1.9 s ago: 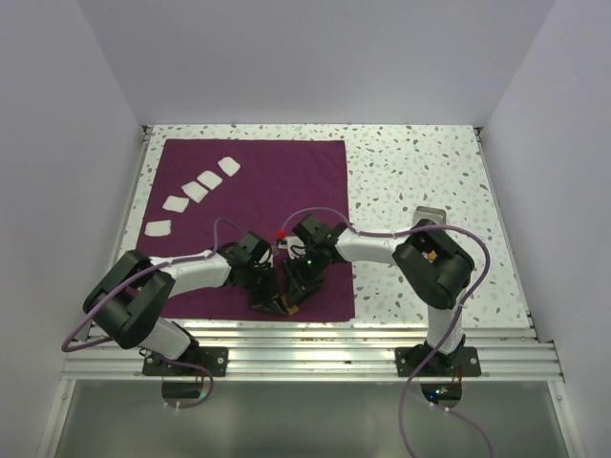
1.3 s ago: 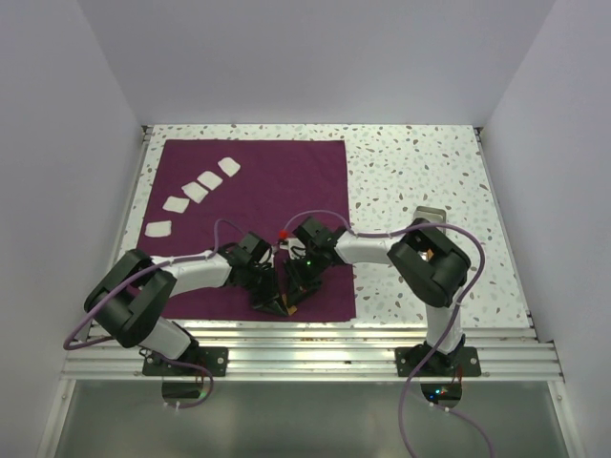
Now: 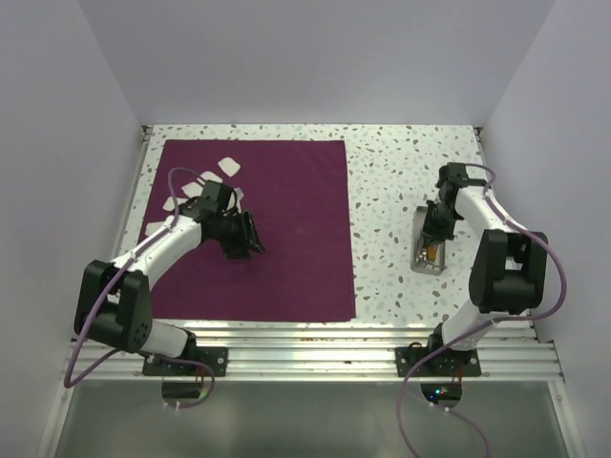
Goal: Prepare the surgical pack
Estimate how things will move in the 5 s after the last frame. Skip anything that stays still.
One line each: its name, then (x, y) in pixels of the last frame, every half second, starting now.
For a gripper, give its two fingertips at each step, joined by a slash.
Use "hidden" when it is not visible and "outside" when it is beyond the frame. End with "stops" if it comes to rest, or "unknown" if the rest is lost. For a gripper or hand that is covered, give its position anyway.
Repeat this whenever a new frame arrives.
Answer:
robot's left gripper: (252, 256)/(264, 251) (212, 234)/(227, 225) (172, 221)/(179, 215) (163, 219)/(167, 215) (144, 232)/(154, 222) (147, 236)/(155, 228) (150, 234)/(156, 229) (149, 236)/(155, 230) (155, 225)/(161, 221) (157, 226)/(167, 221) (162, 229)/(171, 225)
robot's right gripper: (425, 245)/(425, 245) (418, 237)/(436, 240) (364, 235)/(381, 235) (354, 236)/(371, 237) (348, 236)/(364, 237) (347, 236)/(363, 237) (347, 237)/(363, 238) (347, 238)/(363, 238) (347, 239)/(363, 240) stops

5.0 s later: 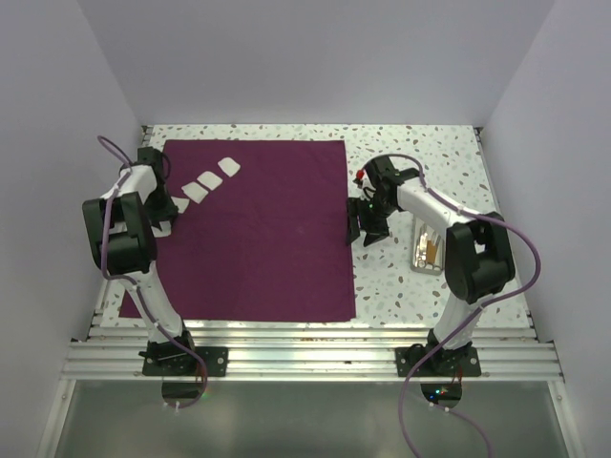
white gauze pad: (158, 229) (158, 229) (158, 229) (157, 223) (157, 198) (168, 199) (172, 201) stops
robot's left gripper: (162, 229)/(171, 225) (163, 230)/(171, 228) (168, 228)/(169, 228) (165, 220)/(165, 220) (166, 190)/(166, 190) (173, 194)/(173, 194) (179, 198)/(179, 198) (170, 203)/(170, 203) (174, 202)/(174, 202) (180, 207)/(180, 207) (179, 209)/(184, 208)

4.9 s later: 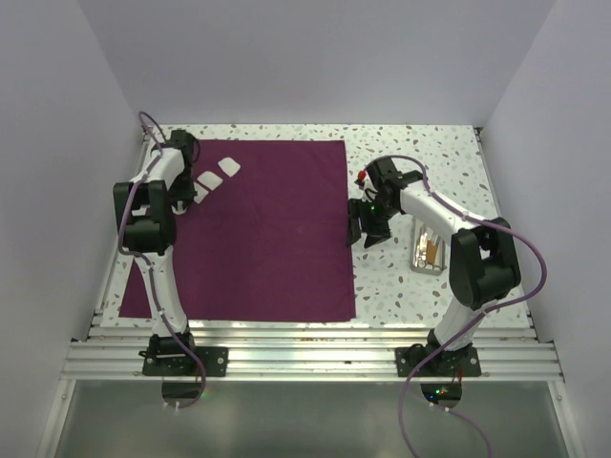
white gauze pad: (176, 203) (176, 203) (176, 203) (176, 203) (177, 204) (173, 201) (170, 192) (173, 181) (178, 184) (186, 187) (192, 192)
white gauze pad: (176, 204) (176, 204) (176, 204) (176, 204) (177, 205) (173, 202) (170, 193) (173, 182) (178, 185) (186, 188) (192, 193)
robot's left gripper: (179, 209)/(184, 208) (182, 207)/(188, 207) (183, 204)/(191, 203) (182, 204)/(190, 203) (184, 202)/(184, 202) (177, 198)/(177, 198) (173, 184)/(173, 184) (177, 172)/(177, 172) (183, 176)/(183, 176) (193, 179)/(193, 179) (198, 188)/(198, 188)

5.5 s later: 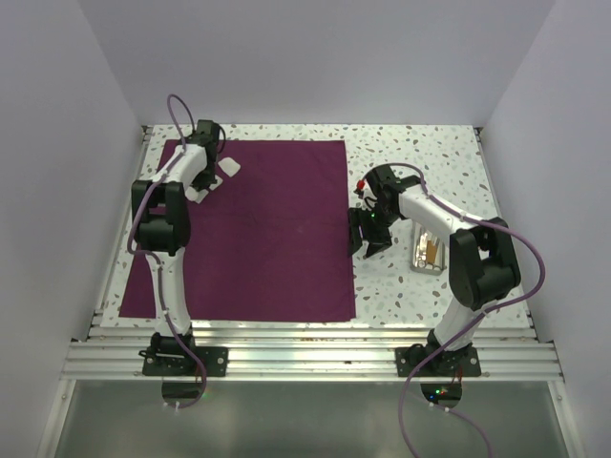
white gauze pad: (193, 193) (195, 192) (195, 192) (195, 192) (193, 192) (192, 193) (210, 192) (270, 210) (298, 234) (302, 234) (322, 228)
white gauze pad: (193, 193) (195, 192) (195, 192) (195, 192) (193, 192) (192, 193) (210, 192) (270, 210) (298, 234) (302, 234) (322, 228)
white gauze pad: (195, 192) (195, 192) (195, 192) (195, 192) (193, 193) (192, 194) (211, 193) (271, 211) (298, 235) (302, 235) (322, 229)
robot's left gripper: (198, 190)/(198, 190) (202, 189)/(202, 189) (199, 195)/(207, 195) (198, 195)/(208, 195) (199, 195)/(203, 195) (198, 194)/(198, 194) (201, 196)/(201, 196) (266, 218)/(266, 218) (292, 240)/(292, 240) (295, 241)/(295, 241) (291, 232)/(307, 242)
robot's right gripper: (349, 255)/(366, 255) (350, 255)/(366, 256) (350, 257)/(366, 257) (349, 257)/(366, 258) (348, 257)/(365, 258) (347, 258)/(364, 259) (340, 248)/(357, 250) (309, 218)/(327, 233) (290, 220)/(306, 237) (294, 229)/(305, 242) (305, 232)/(305, 232)

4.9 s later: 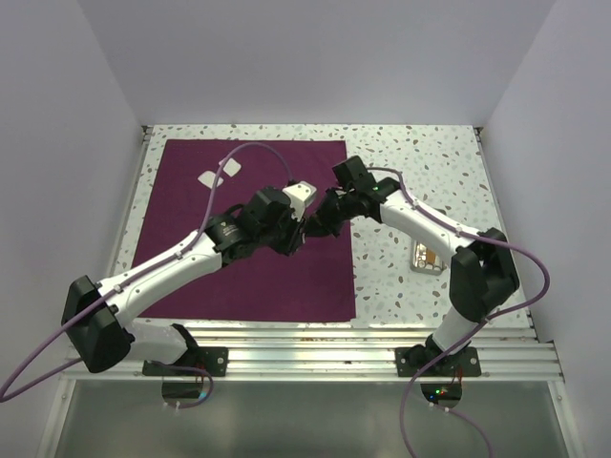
white gauze pad: (304, 232) (366, 219) (409, 227) hidden (416, 229) stops
white gauze pad: (304, 232) (366, 219) (409, 227) hidden (416, 229) stops
white gauze pad: (304, 233) (366, 219) (409, 227) hidden (416, 229) stops
white gauze pad: (210, 179) (210, 179) (210, 179) (210, 179) hidden (210, 179) (210, 179) (210, 179) (210, 179) (211, 178) (215, 168)
robot's left gripper: (294, 237)/(302, 243) (263, 219)/(280, 225) (248, 218)/(265, 222) (247, 220)/(264, 224) (236, 209)/(256, 210) (217, 181)/(235, 180) (212, 180)/(221, 178) (217, 182)/(227, 180) (217, 180)/(224, 179) (221, 179)/(221, 179) (220, 166)/(220, 166)
robot's right gripper: (298, 234)/(298, 234) (364, 218)/(364, 218) (433, 230)/(433, 230) (434, 228)/(435, 228) (415, 230)/(437, 226) (404, 224)/(429, 224) (378, 219)/(402, 222) (377, 227)/(400, 229) (377, 234)/(400, 236) stops

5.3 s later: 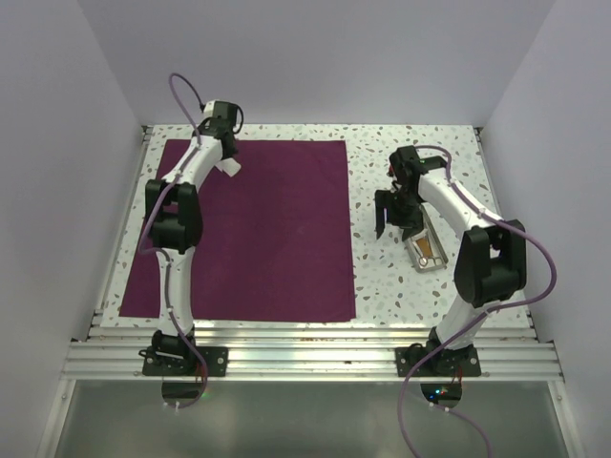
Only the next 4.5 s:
robot's left gripper: (221, 157)/(221, 157) (230, 151)/(230, 151) (227, 152)/(227, 152) (220, 144)/(220, 144) (226, 153)/(226, 153) (225, 153)/(225, 153) (225, 155)/(225, 155) (229, 160)/(229, 160) (233, 161)/(233, 161) (236, 164)/(236, 164)

